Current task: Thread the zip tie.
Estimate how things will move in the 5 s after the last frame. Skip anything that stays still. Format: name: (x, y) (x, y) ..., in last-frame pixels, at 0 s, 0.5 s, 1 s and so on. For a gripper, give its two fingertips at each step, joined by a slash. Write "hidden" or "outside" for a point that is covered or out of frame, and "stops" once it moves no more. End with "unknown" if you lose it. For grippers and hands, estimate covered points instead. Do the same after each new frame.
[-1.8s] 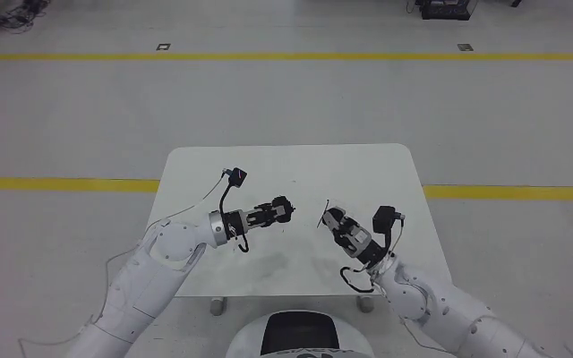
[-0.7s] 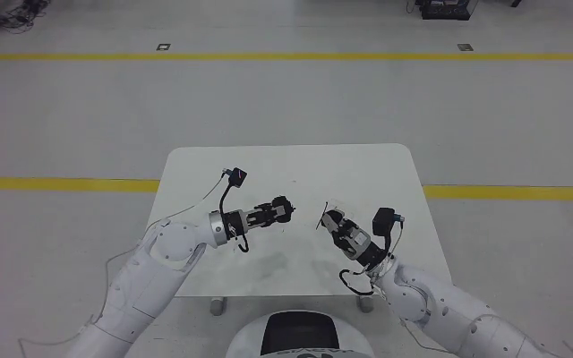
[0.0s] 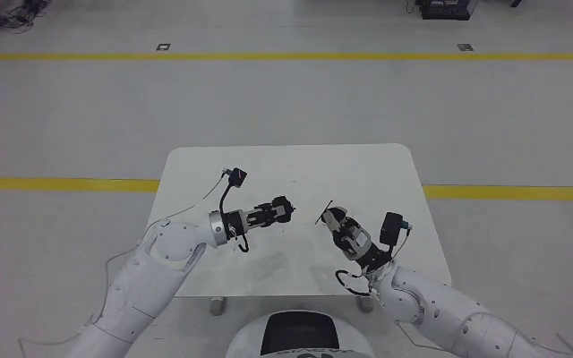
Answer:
black zip tie: (323, 212) (319, 217) (319, 217) (318, 217) (316, 217) (312, 217) stops
black zip tie: (283, 211) (287, 228) stops
robot's left gripper: (292, 206)/(292, 206) (297, 224)/(297, 224) stops
robot's right gripper: (325, 210)/(325, 210) (320, 215)/(321, 214) (320, 214)/(320, 214) (320, 214)/(320, 214) (316, 215)/(316, 214) (313, 216)/(313, 215) stops

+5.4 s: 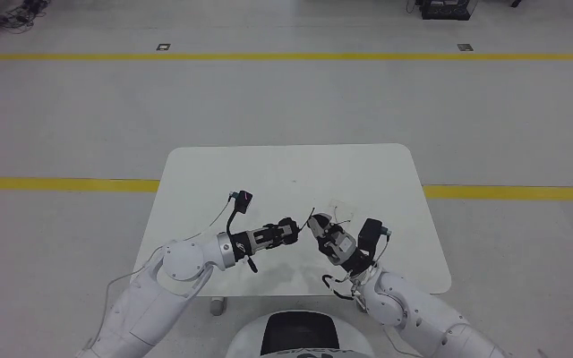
black zip tie: (307, 220) (303, 223) (300, 227) stops
robot's right gripper: (309, 217)/(310, 216) (305, 220)/(306, 219) (304, 221)/(305, 220) (301, 236)/(321, 211) (300, 245)/(319, 216) (319, 236)/(338, 209) (349, 216)/(363, 202) (346, 204)/(351, 206) (344, 208)/(341, 217) (362, 215)/(342, 227) (370, 230)/(342, 240)

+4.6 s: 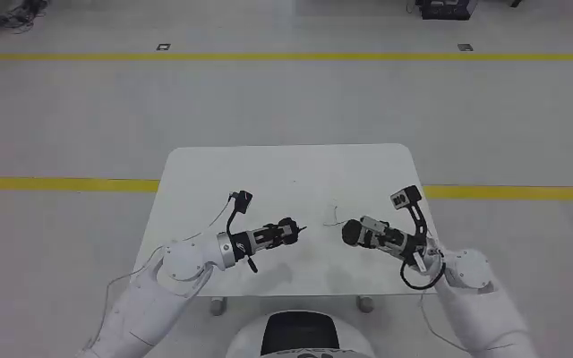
black zip tie: (300, 230) (300, 230) (301, 230) (312, 229) (317, 222) (319, 214) stops
black zip tie: (288, 232) (288, 232) (290, 232) (300, 235) (307, 231) (311, 227) stops
robot's left gripper: (298, 227)/(298, 227) (298, 227)/(298, 227) (298, 227)/(298, 227) (307, 229)/(307, 229) (313, 228)/(313, 228) (317, 216)/(317, 216) (320, 223)/(320, 223) stops
robot's right gripper: (364, 219)/(343, 231) (367, 232)/(339, 242) (365, 232)/(337, 242) (366, 223)/(332, 239) (366, 216)/(331, 235) (359, 213)/(318, 238) (364, 205)/(318, 236) (343, 216)/(317, 235) (329, 224)/(324, 227) (326, 225)/(324, 226) (325, 225)/(323, 226)

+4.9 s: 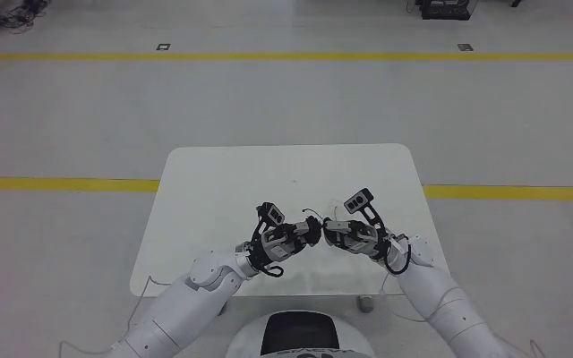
black zip tie: (319, 216) (321, 219) (323, 222) (326, 225) (325, 224) (324, 224) stops
robot's right gripper: (325, 224)/(323, 226) (325, 225)/(324, 225) (326, 224)/(325, 225) (327, 223)/(327, 223) (327, 223)/(326, 223) (325, 224)/(325, 224) (323, 225)/(322, 226) (319, 226)/(319, 226) (316, 226)/(316, 227) stops

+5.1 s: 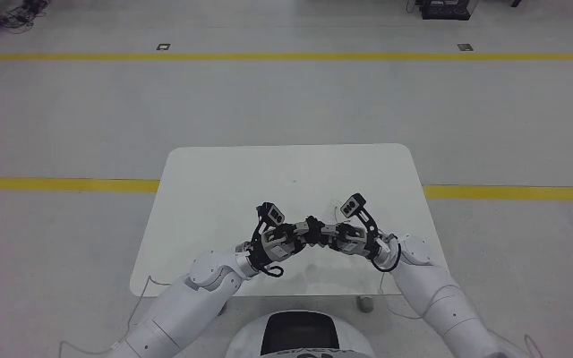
black zip tie: (321, 227) (321, 229) (321, 230) (321, 232) (320, 234) (318, 231) (308, 221) (300, 212) (289, 205) stops
black zip tie: (312, 229) (312, 229) (312, 229) (312, 229) (312, 229) (310, 227) (302, 217) (292, 207) (280, 200) stops
robot's left gripper: (320, 223)/(320, 223) (320, 223)/(320, 223) (320, 223)/(320, 223) (320, 223)/(320, 223) (320, 223)/(320, 223) (320, 223)/(320, 223) (305, 208)/(305, 208) (296, 197)/(295, 197) (285, 191)/(284, 191) stops
robot's right gripper: (314, 229)/(314, 229) (312, 230)/(312, 231) (310, 232)/(310, 232) (309, 234)/(309, 234) (307, 235)/(307, 235) (315, 221)/(305, 238) (345, 205)/(333, 222) (356, 198)/(344, 213) (368, 196)/(354, 211) stops

